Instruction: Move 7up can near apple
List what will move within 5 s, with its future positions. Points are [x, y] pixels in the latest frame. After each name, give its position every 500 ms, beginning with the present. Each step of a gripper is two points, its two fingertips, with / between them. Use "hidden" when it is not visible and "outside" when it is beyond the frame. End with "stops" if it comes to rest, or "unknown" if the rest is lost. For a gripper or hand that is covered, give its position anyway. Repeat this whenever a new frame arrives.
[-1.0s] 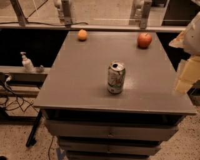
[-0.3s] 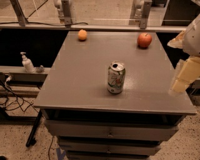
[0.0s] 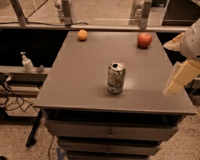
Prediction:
7up can: [116, 78] [116, 78] [116, 78] [116, 78] [116, 78] [116, 77] [116, 76] [118, 73] [126, 65] [126, 65] [135, 64]
white robot gripper with yellow fingers: [166, 94]/[164, 46] [156, 97]/[156, 51] [144, 98]/[147, 58] [134, 96]/[140, 62] [125, 96]/[134, 66] [118, 94]/[128, 68] [112, 87]/[121, 69] [111, 80]/[119, 66] [118, 72]/[127, 58] [119, 73]/[127, 59] [127, 71]/[136, 58]

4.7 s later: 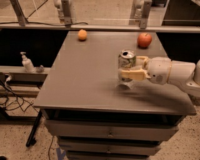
7up can: [127, 66] [140, 63] [150, 59] [155, 53] [157, 46] [159, 45] [161, 43] [159, 42] [158, 42] stops
white robot gripper with yellow fingers: [119, 73]/[128, 59] [132, 70]/[141, 57] [142, 65]/[150, 53] [148, 58]/[156, 48] [149, 50]/[157, 42] [151, 47]/[160, 40] [153, 45]/[162, 39] [151, 43]/[160, 39] [150, 43]/[159, 39] [149, 43]/[158, 39] [147, 47]/[162, 38]

